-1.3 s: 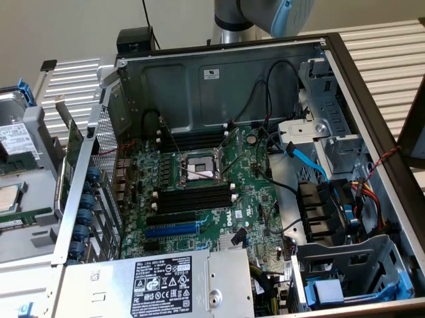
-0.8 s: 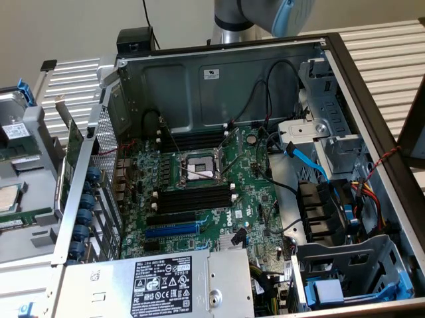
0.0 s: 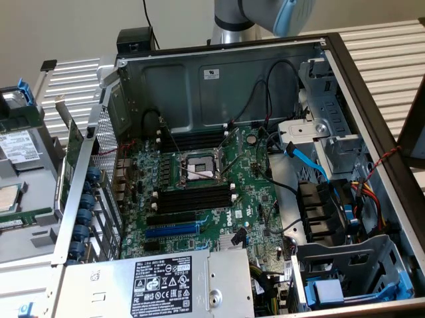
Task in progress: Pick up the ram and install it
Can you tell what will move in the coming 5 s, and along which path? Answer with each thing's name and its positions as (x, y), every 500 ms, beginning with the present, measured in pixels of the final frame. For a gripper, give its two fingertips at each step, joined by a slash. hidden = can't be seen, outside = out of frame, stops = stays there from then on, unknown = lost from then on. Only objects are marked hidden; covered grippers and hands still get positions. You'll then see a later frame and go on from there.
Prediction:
green RAM stick: (2, 122) (11, 115) (20, 108) (29, 102) (39, 96) (55, 93) (71, 91) (88, 89) (105, 88) (123, 88) (141, 89)
black robot gripper: (4, 119)/(4, 115) (15, 111)/(15, 108) (26, 104)/(26, 101) (37, 97)/(37, 93) (49, 91)/(49, 87) (67, 89)/(67, 85) (85, 87)/(85, 83) (102, 85)/(102, 81) (120, 84)/(120, 80) (139, 84)/(139, 80) (157, 84)/(157, 80)

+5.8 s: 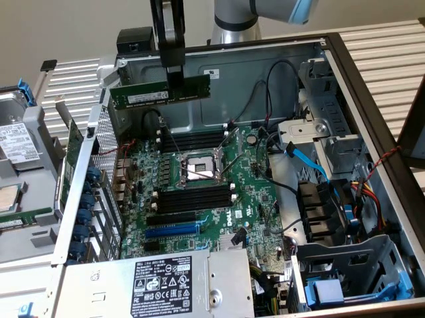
green RAM stick: (161, 92) (165, 98) (169, 103) (172, 107) (175, 110) (178, 114) (181, 117) (183, 119) (184, 122) (186, 126) (188, 132)
black robot gripper: (176, 87)/(176, 83) (181, 94)/(181, 90) (184, 99)/(184, 96) (187, 103)/(187, 99) (190, 107)/(190, 103) (193, 110)/(193, 106) (195, 114)/(195, 110) (196, 116)/(196, 112) (198, 119)/(198, 115) (199, 123)/(199, 119) (200, 129)/(200, 125)

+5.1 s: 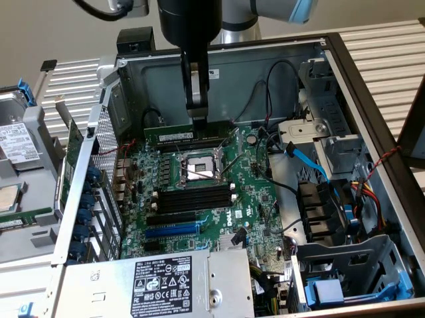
green RAM stick: (188, 133) (189, 137) (191, 140) (191, 145) (191, 150) (191, 151) (192, 156) (193, 162) (193, 167) (194, 170) (194, 173)
black robot gripper: (201, 130)/(201, 126) (202, 133)/(202, 130) (203, 137)/(203, 133) (203, 141)/(203, 137) (203, 146)/(203, 142) (203, 148)/(203, 144) (204, 152)/(204, 148) (205, 159)/(205, 155) (205, 165)/(205, 161) (205, 168)/(205, 164) (205, 171)/(205, 167)

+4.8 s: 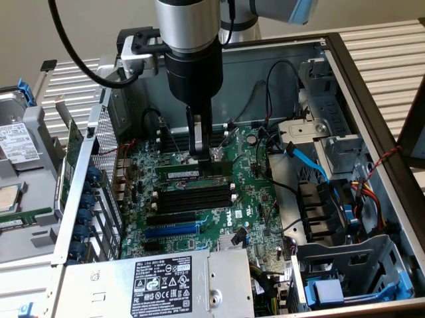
green RAM stick: (194, 172) (194, 173) (194, 175) (193, 177) (193, 178) (192, 178) (192, 179) (192, 181) (192, 183) (193, 185) (193, 187)
black robot gripper: (205, 170)/(205, 166) (205, 171)/(205, 167) (205, 173)/(205, 169) (205, 175)/(205, 171) (204, 176)/(204, 172) (203, 176)/(203, 172) (203, 177)/(203, 173) (203, 179)/(203, 175) (203, 181)/(203, 177) (203, 183)/(203, 179) (204, 185)/(204, 181)

